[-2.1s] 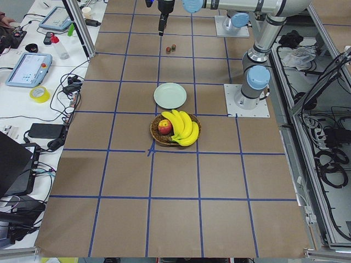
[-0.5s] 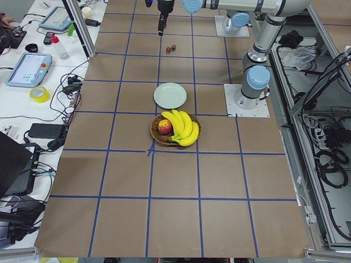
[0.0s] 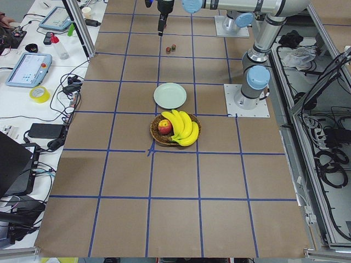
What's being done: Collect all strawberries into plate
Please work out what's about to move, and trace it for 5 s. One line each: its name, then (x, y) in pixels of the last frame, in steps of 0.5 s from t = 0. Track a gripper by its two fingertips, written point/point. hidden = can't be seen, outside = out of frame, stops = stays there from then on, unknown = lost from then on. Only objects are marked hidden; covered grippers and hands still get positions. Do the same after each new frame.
red strawberry: (168, 50) (168, 50) (168, 50) (168, 50) (168, 50) (169, 53) (171, 58) (172, 63) (167, 63) (164, 62) (164, 62)
robot's right gripper: (163, 6)/outside (167, 36)/(167, 29) (169, 49)/(168, 41) (168, 52)/(168, 46) (170, 54)/(170, 49) (170, 53)/(170, 51) (171, 58)/(172, 56) (175, 65)/(175, 63) (172, 60)/(172, 54) (169, 49)/(168, 41) (173, 49)/(172, 42)

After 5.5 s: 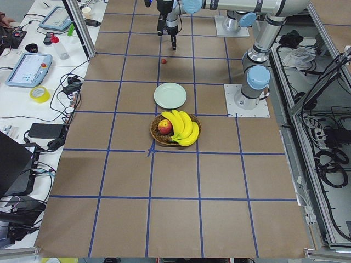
red strawberry with green top: (174, 47) (175, 52) (176, 57) (177, 61) stops
red strawberry: hidden hidden hidden hidden hidden hidden hidden (165, 26) (165, 26) (166, 26) (166, 33)
robot's right gripper: (175, 51)/(175, 47) (173, 50)/(173, 47) (176, 57)/(177, 54) (177, 63)/(178, 61) (172, 57)/(173, 51) (161, 36)/(162, 30) (161, 27)/(159, 20) (165, 27)/(163, 21) (168, 29)/(166, 24) stops

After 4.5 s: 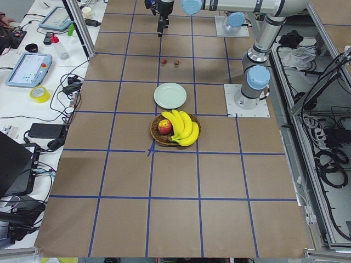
red strawberry: (166, 26) (166, 33) (166, 41) (168, 49) (170, 57) (171, 60) stops
robot's left gripper: (160, 37)/(163, 27) (160, 38)/(163, 28) (160, 39)/(163, 28) (160, 40)/(163, 29) (159, 42)/(162, 31) (159, 43)/(162, 33) (160, 49)/(162, 38) (163, 57)/(165, 46) (167, 60)/(169, 50) (171, 63)/(173, 53) (175, 67)/(176, 58)
robot's right gripper: (167, 29)/(166, 26) (166, 29)/(166, 27) (169, 43)/(169, 41) (173, 57)/(174, 55) (174, 60)/(174, 57) (168, 54)/(169, 50) (161, 31)/(162, 24) (164, 6)/outside outside stops

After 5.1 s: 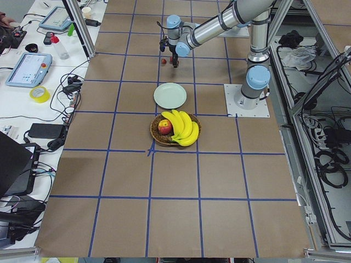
red strawberry with green top: (177, 62) (177, 61) (177, 60) (172, 58) (166, 65) (160, 73) (163, 82) (165, 90) (167, 96) stops
robot's left gripper: (175, 68)/(176, 58) (176, 67)/(177, 58) (179, 63)/(179, 59) (175, 61)/(175, 58) (166, 65)/(167, 62) (161, 78)/(162, 75) (164, 93)/(165, 89) (167, 98)/(168, 93) (161, 87)/(163, 77) (167, 70)/(167, 61) (170, 63)/(168, 54)

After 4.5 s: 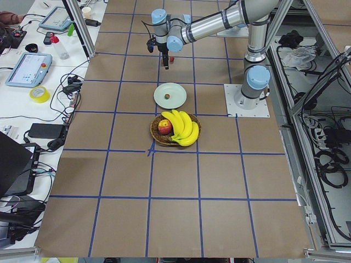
red strawberry: (172, 59) (172, 59) (172, 59) (172, 59) (170, 56) (165, 60) (161, 68) (167, 78) (174, 87) (176, 89) (177, 89)
robot's left gripper: (167, 70)/(167, 60) (170, 63)/(168, 54) (173, 64)/(170, 55) (173, 63)/(171, 57) (173, 62)/(172, 59) (167, 58)/(166, 55) (161, 73)/(161, 70) (166, 87)/(167, 84) (169, 94)/(170, 89) (164, 88)/(165, 77) (160, 67)/(161, 57)

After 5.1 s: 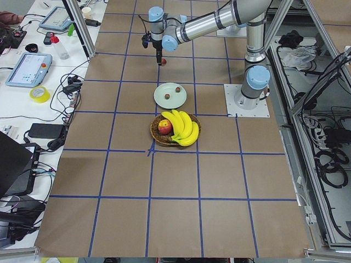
red strawberry: (163, 61) (164, 61) (164, 61) (162, 62) (159, 65) (162, 77) (166, 86) (170, 88) stops
robot's left gripper: (160, 65)/(160, 55) (162, 63)/(161, 54) (167, 65)/(165, 58) (165, 64)/(164, 61) (160, 68)/(160, 65) (161, 78)/(161, 76) (170, 89)/(170, 86) (171, 91)/(171, 86) (168, 90)/(167, 80) (156, 64)/(157, 53) (158, 39)/(160, 29)

